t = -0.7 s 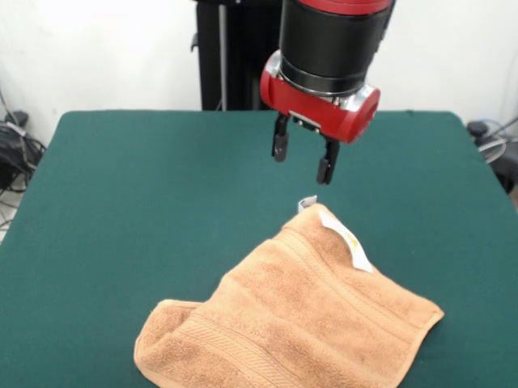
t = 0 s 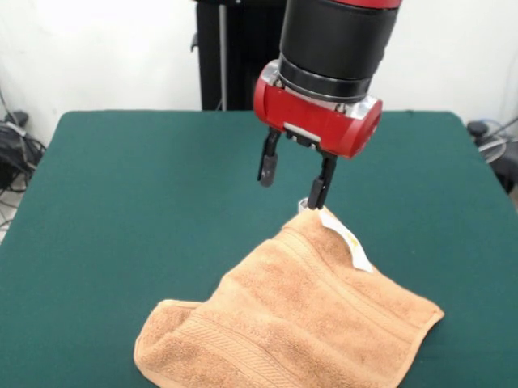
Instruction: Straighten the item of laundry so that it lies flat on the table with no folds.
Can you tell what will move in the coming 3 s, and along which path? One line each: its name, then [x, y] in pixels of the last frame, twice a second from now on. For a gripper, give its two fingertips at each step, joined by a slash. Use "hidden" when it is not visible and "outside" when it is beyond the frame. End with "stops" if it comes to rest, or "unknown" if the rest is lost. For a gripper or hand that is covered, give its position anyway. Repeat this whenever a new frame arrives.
gripper: [311, 202]/[274, 186] [309, 207]/[270, 190] [315, 209]/[276, 192] [332, 213]/[293, 197] [336, 215]/[297, 199] [326, 207]/[287, 191] [325, 120]/[283, 103]

